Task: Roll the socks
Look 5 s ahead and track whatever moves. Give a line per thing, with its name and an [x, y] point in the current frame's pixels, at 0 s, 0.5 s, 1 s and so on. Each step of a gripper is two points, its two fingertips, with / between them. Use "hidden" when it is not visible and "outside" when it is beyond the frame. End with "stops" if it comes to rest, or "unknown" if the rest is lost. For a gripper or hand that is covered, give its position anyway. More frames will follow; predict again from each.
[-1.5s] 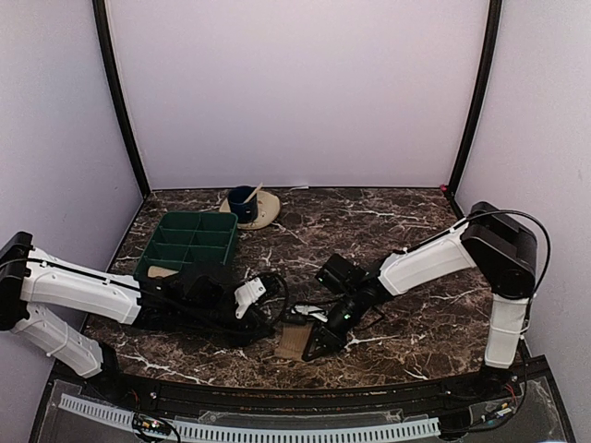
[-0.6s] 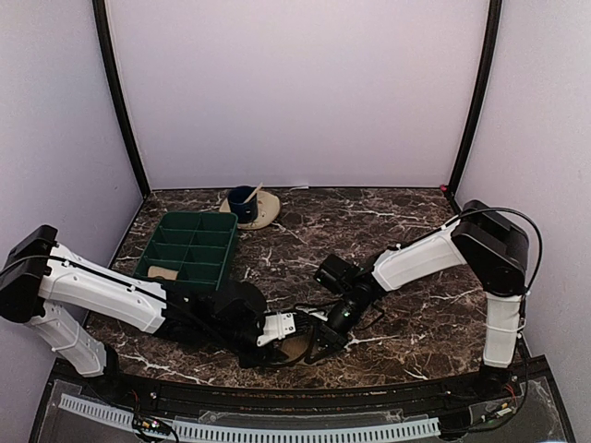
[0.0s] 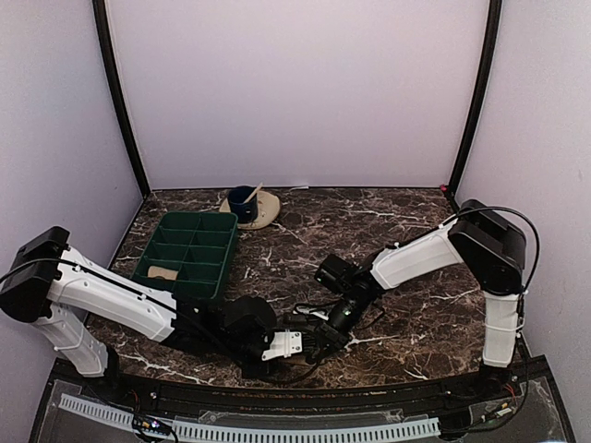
tan ribbed sock: [295, 341] hidden hidden hidden [304, 344] [306, 345] [300, 343] [294, 342] [290, 342] stops
robot's left gripper: [287, 353]/[288, 370] [289, 352]/[290, 368] [291, 356]/[291, 368] [295, 360]/[295, 364] [297, 366]/[297, 368] [292, 361]/[292, 363] [289, 360]/[289, 361] [282, 358]/[283, 360] [277, 359]/[278, 360] stops
robot's right gripper: [310, 361]/[310, 361] [310, 361]/[310, 361] [310, 362]/[310, 362] [312, 362]/[312, 362] [316, 360]/[318, 358] [321, 349]/[323, 347] [326, 332]/[330, 328] [327, 327]/[331, 320] [314, 352]/[317, 342] [298, 364]/[300, 351] [295, 367]/[296, 354]

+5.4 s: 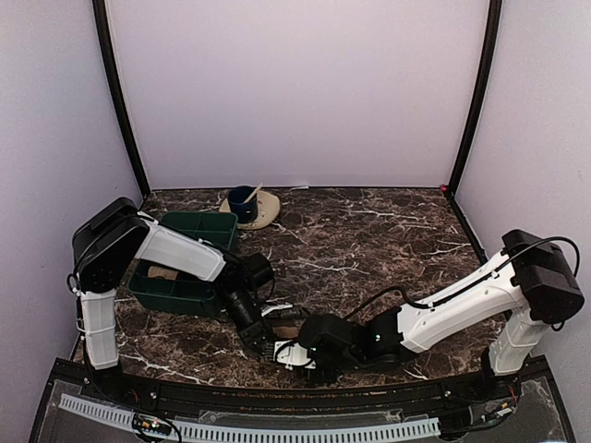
robot's left gripper: [274, 360]/[275, 360] [274, 360]/[274, 361] [274, 359]/[274, 359] [272, 353]/[274, 355] [268, 324]/[272, 327] [264, 308]/[268, 313] [257, 304]/[262, 309] [258, 317]/[263, 324] [265, 332]/[267, 342] [269, 347]/[271, 358] [279, 347]/[281, 360]

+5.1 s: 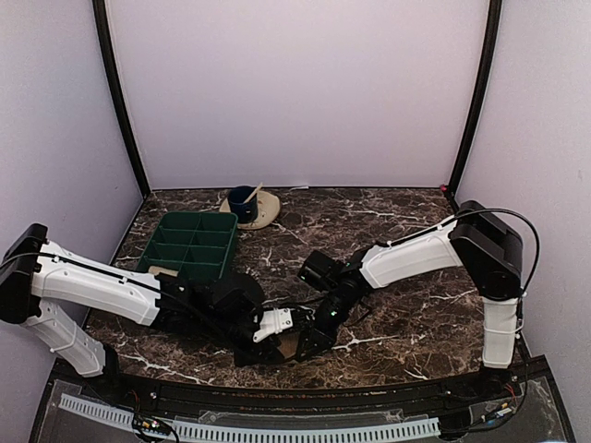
robot's left gripper: [280, 346]/[282, 359] [281, 353]/[284, 366] [280, 355]/[281, 366] [281, 360]/[282, 365] stops
robot's right gripper: [299, 360]/[299, 359] [299, 360]/[299, 360] [300, 361]/[300, 360] [300, 361]/[300, 361] [301, 362]/[302, 359] [309, 363]/[311, 359] [317, 350]/[320, 346] [328, 344]/[332, 338] [322, 350]/[326, 340] [304, 368]/[307, 353] [299, 370]/[300, 353]

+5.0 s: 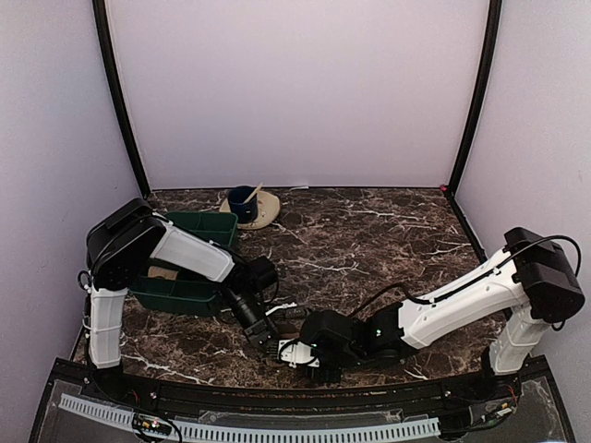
robot's left gripper: [281, 361]/[281, 361] [281, 361]/[281, 361] [281, 361]/[281, 362] [281, 361]/[281, 362] [280, 359]/[280, 359] [273, 333]/[275, 335] [259, 309]/[263, 312] [246, 307]/[252, 312] [264, 334]/[269, 345] [278, 344]/[283, 358] [282, 347]/[285, 358]
robot's right gripper: [299, 370]/[300, 353] [297, 369]/[298, 351] [295, 368]/[295, 350] [293, 369]/[293, 351] [293, 358]/[293, 356] [293, 357]/[293, 356] [295, 357]/[295, 356] stops

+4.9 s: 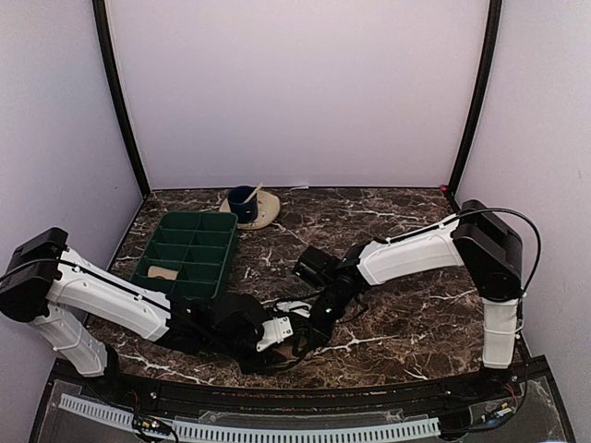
tan ribbed sock: [283, 341] [283, 341] [286, 341] [290, 340] [296, 340] [299, 341] [298, 344] [298, 343] [298, 344] hidden hidden
robot's left gripper: [280, 345]/[284, 359] [284, 353]/[285, 355] stops
robot's right gripper: [296, 354]/[296, 354] [297, 354]/[297, 354] [298, 357]/[300, 353] [301, 355]/[304, 349] [309, 349]/[313, 343] [317, 340]/[323, 334] [329, 330]/[337, 324] [334, 326]/[342, 316] [317, 360]/[322, 343] [302, 364]/[306, 345] [304, 363]/[305, 352]

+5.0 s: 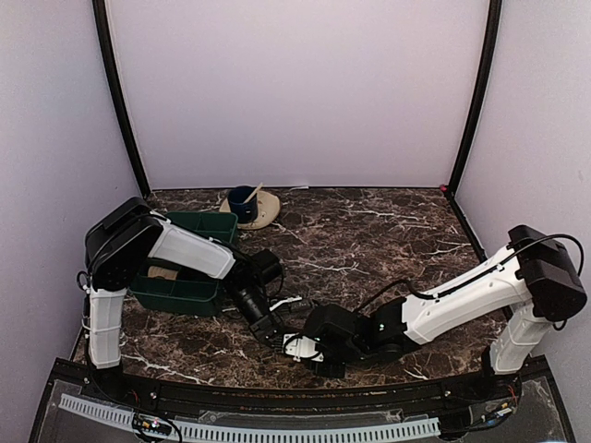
robot's left gripper: [287, 353]/[288, 354] [287, 353]/[287, 353] [283, 337]/[285, 339] [274, 323]/[278, 327] [269, 311]/[274, 318] [278, 327]/[282, 340] [283, 336]/[286, 351] [286, 338]/[287, 355] [289, 345]/[289, 355] [292, 350]/[292, 354] [298, 354]/[298, 357]
robot's right gripper: [304, 364]/[305, 351] [304, 358]/[304, 356] [304, 352]/[304, 350] [305, 349]/[305, 348] [306, 348]/[306, 347] [307, 348]/[307, 348] [308, 351]/[309, 351] [309, 352]/[309, 351] [309, 353]/[309, 353] [311, 354]/[311, 353] [317, 354]/[320, 350]

